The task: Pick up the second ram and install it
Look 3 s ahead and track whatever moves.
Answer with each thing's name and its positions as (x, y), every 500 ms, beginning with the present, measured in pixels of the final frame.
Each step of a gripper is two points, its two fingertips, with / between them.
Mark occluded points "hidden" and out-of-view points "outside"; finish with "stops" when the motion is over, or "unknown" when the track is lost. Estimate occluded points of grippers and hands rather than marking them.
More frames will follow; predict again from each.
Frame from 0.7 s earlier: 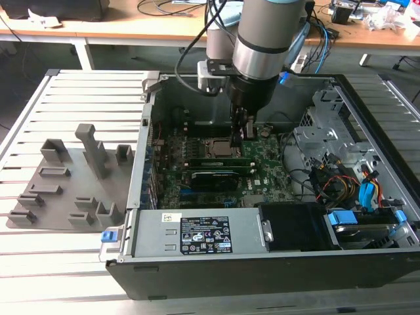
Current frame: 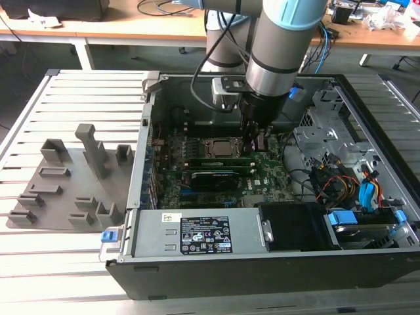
black robot gripper: (247, 154)/(247, 150) (247, 157)/(247, 154) (240, 158)/(241, 155) (229, 159)/(230, 156) (219, 159)/(220, 156) (218, 158)/(219, 155) (220, 147)/(221, 143)

